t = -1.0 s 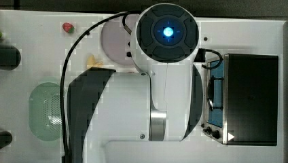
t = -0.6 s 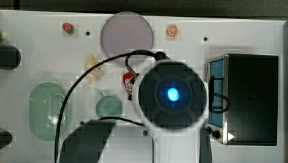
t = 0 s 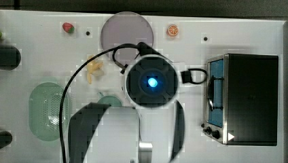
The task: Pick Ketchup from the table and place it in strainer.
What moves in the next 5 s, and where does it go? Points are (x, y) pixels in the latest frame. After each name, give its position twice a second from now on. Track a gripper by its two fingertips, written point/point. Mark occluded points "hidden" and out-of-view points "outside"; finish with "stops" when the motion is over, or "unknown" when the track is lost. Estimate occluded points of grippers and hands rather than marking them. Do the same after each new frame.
red ketchup bottle: hidden hidden (130, 85) (130, 85) (130, 85) (128, 82) (126, 80) (104, 87) (68, 103) (45, 102) (55, 104)
gripper: (156, 92)/(133, 77) (151, 93)/(129, 91) (147, 89)/(128, 92) (146, 94)/(127, 96) (142, 94)/(130, 95) (144, 90)/(131, 92) (143, 86)/(127, 90) (116, 91)/(99, 94) (74, 106)/(59, 108) (51, 109)/(36, 109) (60, 113)/(41, 110)

